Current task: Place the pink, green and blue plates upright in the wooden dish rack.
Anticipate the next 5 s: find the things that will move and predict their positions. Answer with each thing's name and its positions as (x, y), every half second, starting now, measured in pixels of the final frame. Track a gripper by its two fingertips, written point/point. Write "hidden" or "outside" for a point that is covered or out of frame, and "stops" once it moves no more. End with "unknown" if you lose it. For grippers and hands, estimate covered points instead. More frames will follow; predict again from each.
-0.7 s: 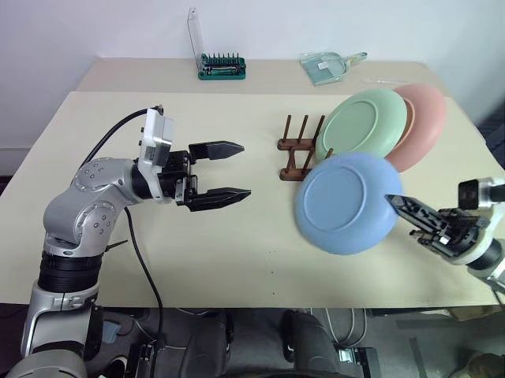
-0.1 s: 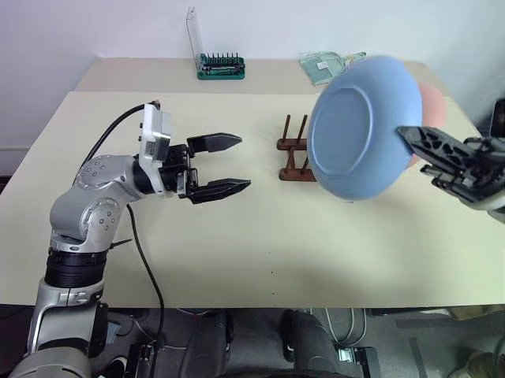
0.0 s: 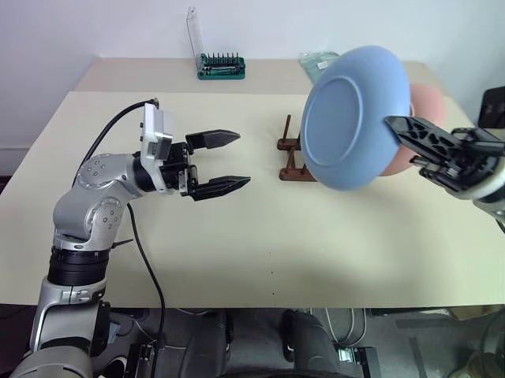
blue plate: (355, 118) (332, 108) (314, 110) (308, 122) stops
green plate: hidden hidden (361, 132) (361, 132) (361, 132) (361, 132) (360, 132) (352, 128) (345, 124) stops
left gripper: (241, 135)/(251, 179) (237, 136)/(248, 179) (235, 138)/(246, 181) (234, 137)/(246, 179) (233, 126)/(249, 167) (238, 120)/(255, 161) stops
right gripper: (384, 118)/(387, 124) (350, 108)/(352, 113) (324, 103)/(326, 108) (323, 98)/(326, 104) (362, 92)/(364, 98) (402, 121)/(402, 127) (389, 158)/(390, 162) (381, 140)/(381, 144) (373, 122)/(372, 127) (386, 105)/(386, 109) (451, 98)/(449, 103)

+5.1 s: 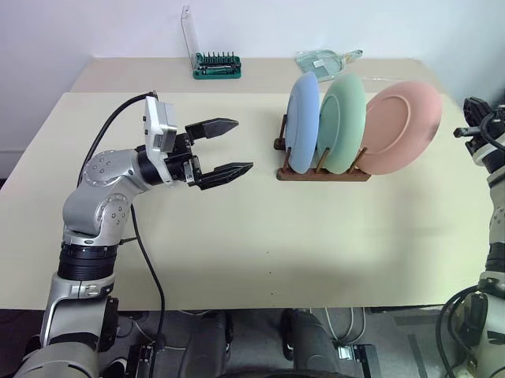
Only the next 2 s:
pink plate: (397, 128) (388, 126) (383, 126) (383, 126) (387, 128)
left gripper: (239, 123)/(253, 164) (239, 123)/(253, 164) (238, 124)/(253, 164) (234, 123)/(248, 163) (200, 146)/(212, 182)
right gripper: (466, 98)/(464, 103) (430, 101)/(428, 106) (420, 96)/(418, 101) (429, 40)/(426, 49) (352, 148)/(352, 192)

